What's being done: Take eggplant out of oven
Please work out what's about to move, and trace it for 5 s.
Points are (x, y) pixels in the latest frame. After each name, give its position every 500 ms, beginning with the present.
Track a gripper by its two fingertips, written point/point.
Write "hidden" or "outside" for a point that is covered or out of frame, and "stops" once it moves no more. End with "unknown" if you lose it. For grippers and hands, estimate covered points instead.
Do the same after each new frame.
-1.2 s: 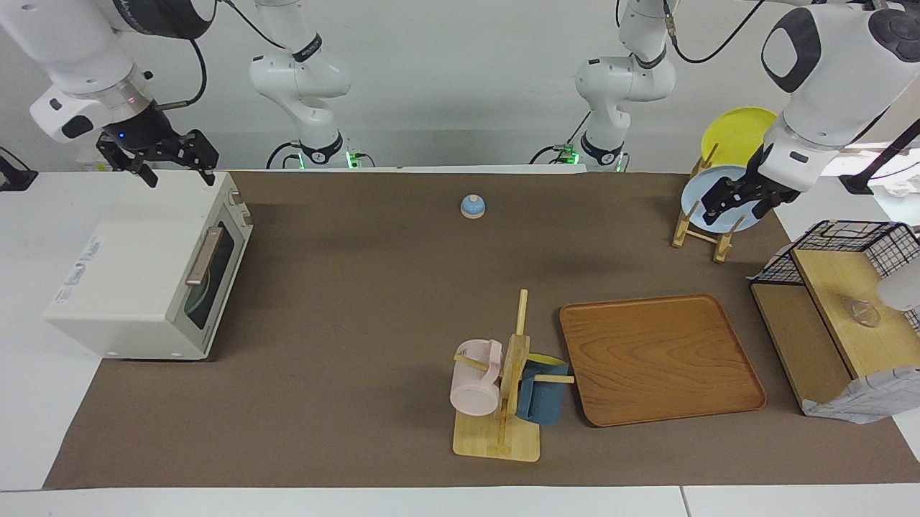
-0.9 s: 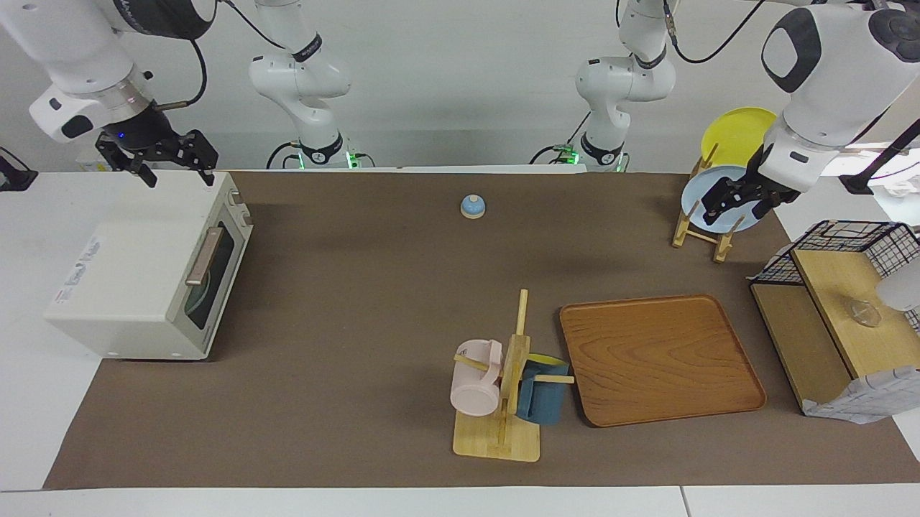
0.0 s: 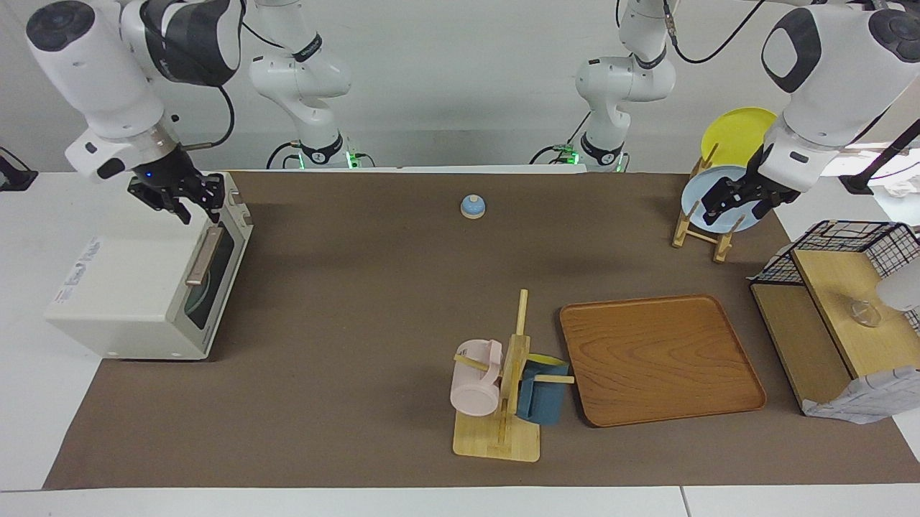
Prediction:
toaster oven door: (210, 274) (210, 274) (210, 274) (242, 283) (255, 291) (260, 297) stops
pale green plate: (200, 287) (200, 287) (200, 287) (200, 287) (204, 289) (210, 291) (213, 294) (214, 294) (248, 292) (410, 281) (471, 287)
dark eggplant: hidden hidden hidden (187, 297) (195, 298) (205, 299) (207, 300) (208, 300) (244, 296) (405, 287) (465, 291)
robot's right gripper: (187, 221)/(215, 220) (203, 249)/(204, 249) (202, 256)/(203, 256) (270, 284)/(270, 284) (298, 315)/(298, 315) (298, 305)/(310, 304) (235, 282)/(264, 283) (241, 289)/(256, 289) (294, 280)/(296, 280) (450, 280)/(451, 280) (508, 290)/(513, 291)

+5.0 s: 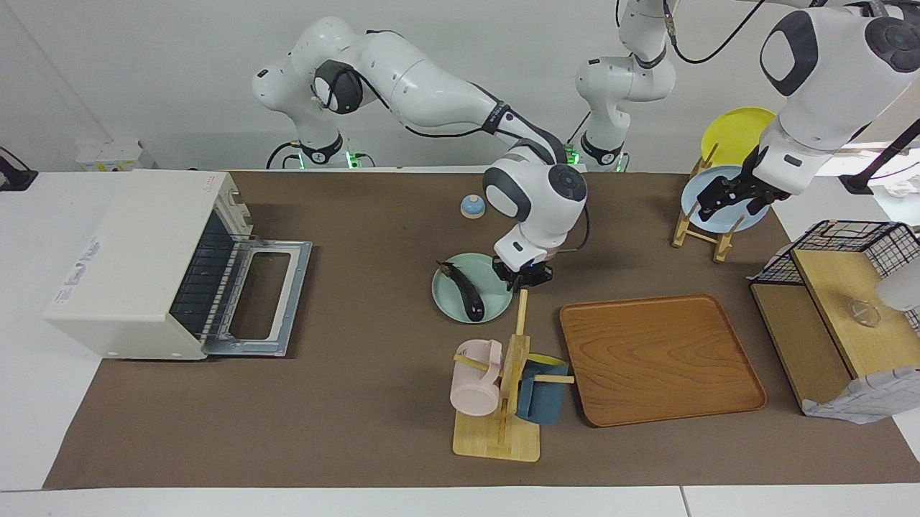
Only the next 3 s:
toaster oven door: (260, 297) (260, 297) (260, 297) (259, 296) (240, 285) (212, 274) (210, 274)
dark eggplant: (467, 292) (467, 293) (467, 293) (475, 296) (553, 320) (643, 349) (648, 353)
robot's left gripper: (702, 223)/(747, 218) (594, 269)/(631, 260) (456, 290)/(491, 281) (464, 302)/(481, 298) (545, 331)/(561, 327) (647, 359)/(663, 357) (656, 341)/(697, 335)
robot's right gripper: (509, 290)/(515, 291) (400, 285)/(420, 288) (314, 302)/(314, 302) (301, 301)/(302, 301) (277, 279)/(277, 279) (210, 235)/(227, 233) (165, 170)/(220, 166)

